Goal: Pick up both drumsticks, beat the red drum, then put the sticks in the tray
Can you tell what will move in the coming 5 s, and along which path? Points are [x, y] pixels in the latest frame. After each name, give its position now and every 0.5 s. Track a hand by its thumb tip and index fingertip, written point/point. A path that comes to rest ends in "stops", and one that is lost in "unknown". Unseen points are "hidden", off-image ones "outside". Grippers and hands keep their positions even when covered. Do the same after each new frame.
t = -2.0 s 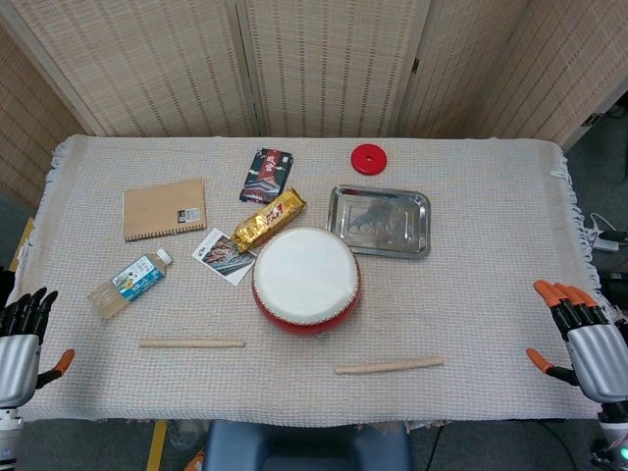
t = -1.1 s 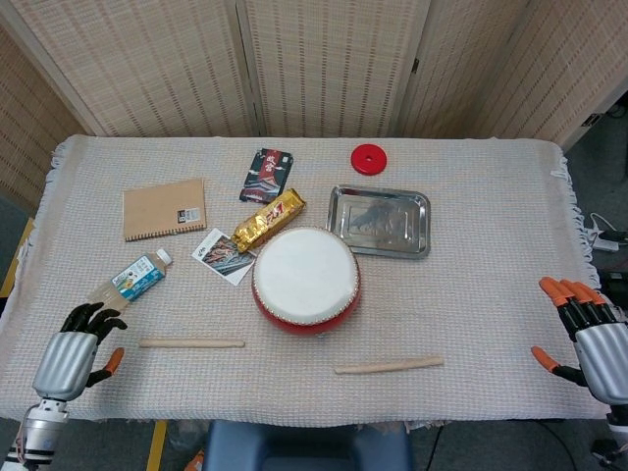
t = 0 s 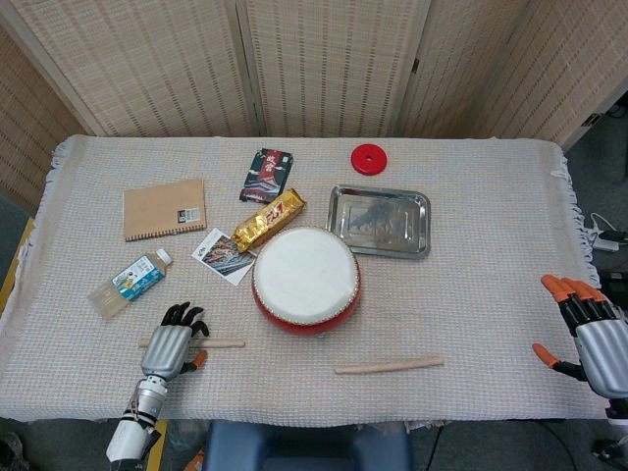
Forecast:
wooden drumstick: [191, 343] [192, 344] [186, 329] [172, 311] [160, 315] [159, 326] [154, 339] [152, 347] [156, 353] [169, 345] [157, 341]
left robot hand: [204, 352]/[207, 334] [207, 349]/[208, 339] [201, 332]/[202, 322] [172, 308]/[178, 302] [160, 301]/[163, 286] [171, 316]/[164, 310] [181, 334]/[164, 338] [191, 346]/[168, 352] [200, 354]/[176, 360] [199, 348]/[178, 350] [179, 337]/[165, 337]
right robot hand: [535, 345]/[544, 277] [539, 346]/[549, 278] [538, 347]/[549, 279] [536, 347]/[546, 279] [537, 349]/[548, 280] [536, 350]/[546, 281] [534, 352]/[545, 282] [533, 353]/[545, 283] [532, 353]/[545, 284] [527, 357]/[537, 288] [491, 371]/[483, 311]

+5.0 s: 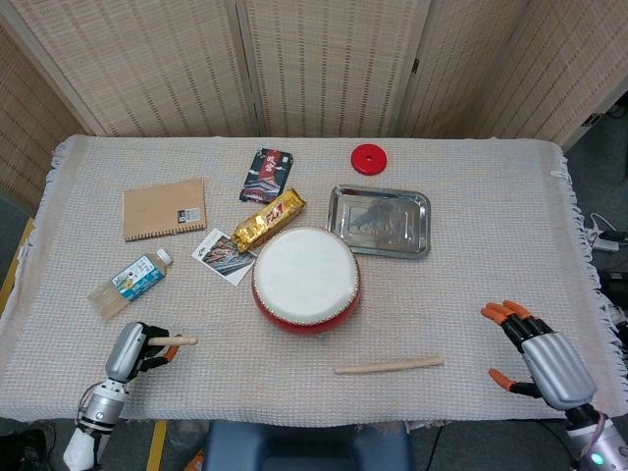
wooden drumstick: [157, 341] [142, 340] [135, 343] [129, 342] [132, 344] [138, 348] [143, 352] [144, 354] [142, 355] stops
wooden drumstick: [389, 366] [389, 366] [389, 366] [388, 353] [400, 325] [433, 292] [445, 290] [448, 288] [443, 296] [421, 286] [404, 298]
left robot hand: [179, 337]/[165, 337] [151, 329]/[139, 331] [148, 334]/[135, 335] [143, 334]/[130, 335] [145, 336]/[132, 337] [151, 339]/[138, 339] [154, 344]/[142, 343] [155, 346]/[143, 345] [154, 347]/[141, 346] stops
right robot hand: [491, 371]/[483, 311] [404, 378]/[395, 359] [375, 373]/[367, 362] [376, 362]/[370, 353] [399, 327]/[391, 312] [439, 291]/[424, 278] [440, 291]/[425, 275] [425, 297]/[425, 286] [401, 308]/[422, 301] [384, 314]/[413, 306] [382, 302]/[404, 312]

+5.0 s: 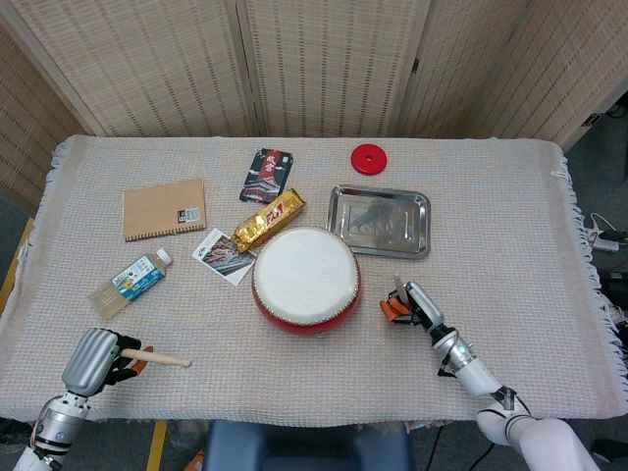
wooden drumstick: [138, 355] [141, 351] [160, 321] [188, 273] [219, 278] [221, 273] [224, 272] [232, 277] [235, 278] [241, 280] [230, 265]
wooden drumstick: [404, 298] [401, 301] [405, 282] [394, 241] [377, 232] [381, 243] [382, 245] [371, 241] [371, 244] [362, 247] [371, 253]
left robot hand: [150, 347]/[138, 346] [151, 343]/[139, 342] [162, 312]/[154, 310] [184, 269]/[179, 263] [216, 275]/[210, 270] [217, 270]/[211, 265] [219, 268]/[214, 263] [226, 274]/[223, 269] [231, 274]/[227, 269] [234, 276]/[231, 271] [224, 261]/[220, 256]
right robot hand: [382, 302]/[404, 312] [389, 306]/[403, 310] [403, 286]/[415, 288] [399, 244]/[409, 250] [382, 235]/[392, 241] [385, 244]/[394, 251] [387, 247]/[396, 253] [378, 243]/[387, 250] [378, 247]/[387, 252] [369, 249]/[379, 257] [378, 255]/[387, 261]

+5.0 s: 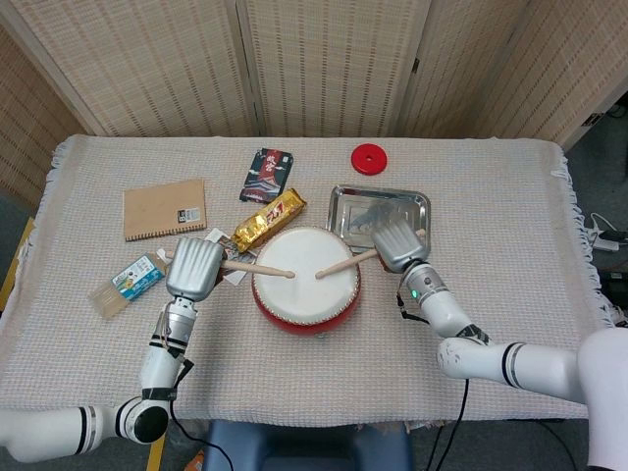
wooden drumstick: [230, 265] [234, 272] [234, 271] [226, 263] [231, 273] [214, 263] [202, 269] [189, 272] [180, 271] [187, 271] [213, 272]
wooden drumstick: [371, 253] [372, 241] [370, 250] [370, 256] [371, 246] [381, 249] [414, 228] [407, 230] [392, 230] [386, 214] [388, 196]
left robot hand: [224, 261]/[220, 256] [229, 268]/[225, 263] [229, 268]/[225, 263] [220, 261]/[216, 256] [226, 269]/[222, 264] [208, 260]/[205, 254] [198, 265]/[195, 259] [186, 267]/[182, 261] [178, 267]/[174, 261] [184, 267]/[181, 261] [209, 268]/[205, 262]
right robot hand: [378, 255]/[387, 261] [379, 244]/[389, 252] [377, 252]/[386, 259] [377, 257]/[386, 263] [378, 249]/[387, 256] [387, 250]/[396, 256] [421, 230]/[430, 236] [413, 232]/[421, 233] [401, 235]/[402, 215] [390, 241]/[384, 197] [379, 246]/[366, 195]

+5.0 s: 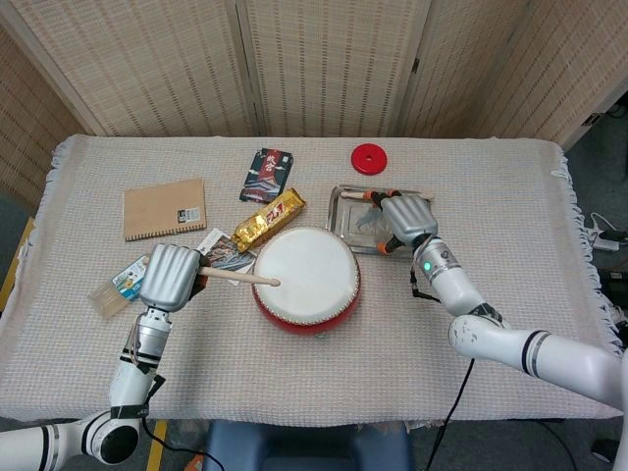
wooden drumstick: [213, 272] [240, 271] [258, 266] [269, 270] [276, 272] [279, 275] [280, 275] [279, 272] [277, 272] [281, 270] [329, 262]
left robot hand: [209, 268]/[205, 262] [237, 267]/[233, 261] [253, 263]/[249, 257] [260, 269]/[256, 262] [267, 271]/[263, 264] [270, 273]/[266, 266] [271, 274]/[267, 267] [270, 272]/[267, 264] [267, 272]/[277, 239] [262, 273]/[281, 222] [245, 265]/[260, 210]
right robot hand: [379, 246]/[366, 195] [361, 273]/[346, 229] [313, 294]/[298, 258] [289, 289]/[282, 261] [283, 284]/[282, 266] [284, 281]/[286, 270] [283, 279]/[287, 270] [288, 278]/[292, 268] [291, 278]/[295, 269] [298, 279]/[301, 269] [339, 269]/[341, 257]

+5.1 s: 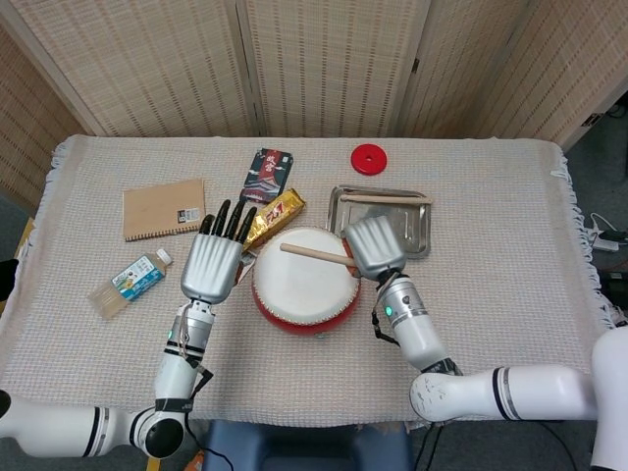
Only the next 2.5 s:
wooden drumstick: [341, 260] [396, 240] [408, 233] [396, 225] [391, 202] [392, 203]
left robot hand: [241, 263]/[254, 208] [214, 267]/[221, 211] [195, 274]/[198, 217] [181, 273]/[180, 216] [164, 271]/[159, 213] [103, 291]/[87, 235]
right robot hand: [349, 267]/[350, 254] [403, 246]/[404, 233] [414, 240]/[412, 225] [404, 242]/[398, 216] [406, 243]/[394, 194] [482, 279]/[473, 217]

